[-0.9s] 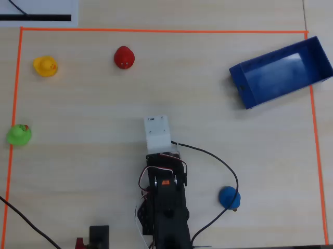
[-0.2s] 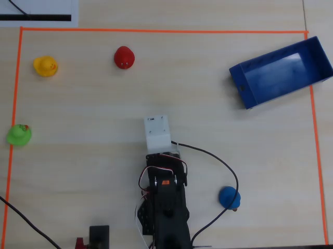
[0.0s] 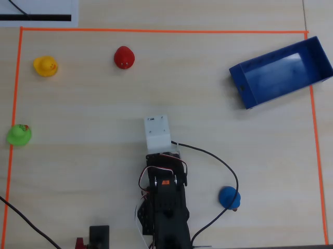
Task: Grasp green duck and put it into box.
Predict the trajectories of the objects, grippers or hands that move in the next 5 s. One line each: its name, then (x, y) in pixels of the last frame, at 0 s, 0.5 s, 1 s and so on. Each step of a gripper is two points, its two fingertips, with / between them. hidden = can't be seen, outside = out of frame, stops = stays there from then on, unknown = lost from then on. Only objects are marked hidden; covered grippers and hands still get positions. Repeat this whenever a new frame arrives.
gripper: (163, 155)/(162, 155) (162, 155)/(162, 155) (162, 155)/(162, 155) (162, 155)/(162, 155) (149, 142)/(144, 143) (60, 127)/(37, 139) (46, 132)/(18, 143) (31, 127)/(2, 137) (32, 130)/(3, 139) (30, 131)/(1, 139) (32, 126)/(7, 132)

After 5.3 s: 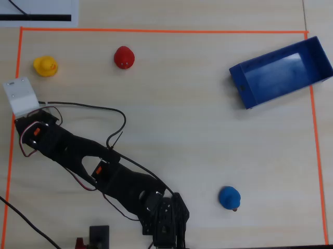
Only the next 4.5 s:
green rubber duck: hidden hidden (111, 79) (223, 74) hidden hidden (259, 79) stops
gripper: (33, 121)/(27, 123) (35, 107)/(31, 108) (130, 66)/(126, 65) (260, 84)/(258, 81) (275, 68)/(273, 66) (276, 75)/(268, 64) (277, 66)/(269, 56) (216, 82)/(216, 82) (165, 149)/(165, 149) (163, 155)/(163, 155)

